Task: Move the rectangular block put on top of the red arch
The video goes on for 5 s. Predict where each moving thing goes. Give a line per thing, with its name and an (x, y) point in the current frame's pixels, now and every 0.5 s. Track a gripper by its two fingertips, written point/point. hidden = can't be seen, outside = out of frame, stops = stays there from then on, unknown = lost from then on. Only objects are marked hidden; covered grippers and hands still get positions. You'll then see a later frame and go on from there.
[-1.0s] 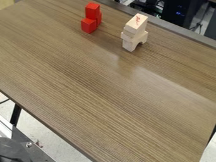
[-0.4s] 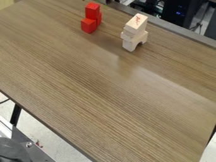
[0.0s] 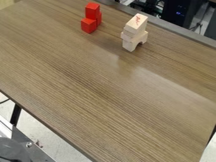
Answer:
rectangular wooden block with red writing: (136, 24) (136, 24) (136, 24) (136, 24) (136, 24) (136, 24) (134, 23) (134, 21) (125, 8) (117, 6) (110, 4)
black robot gripper: (96, 0)/(118, 2) (110, 0)/(132, 6) (119, 4)/(140, 12) (122, 11)/(142, 21) (122, 16)/(142, 26) (124, 19)/(142, 29) (125, 22)/(139, 30) (125, 20)/(139, 27) (115, 8)/(130, 14) (108, 7)/(123, 12) (101, 5)/(116, 9)

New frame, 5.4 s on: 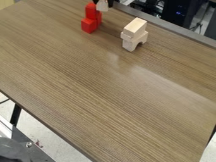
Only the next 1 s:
rectangular wooden block with red writing: (105, 3) (100, 2) (95, 0)
black robot gripper: (96, 4)/(110, 7) (91, 3)/(106, 7) (87, 0)/(102, 2)

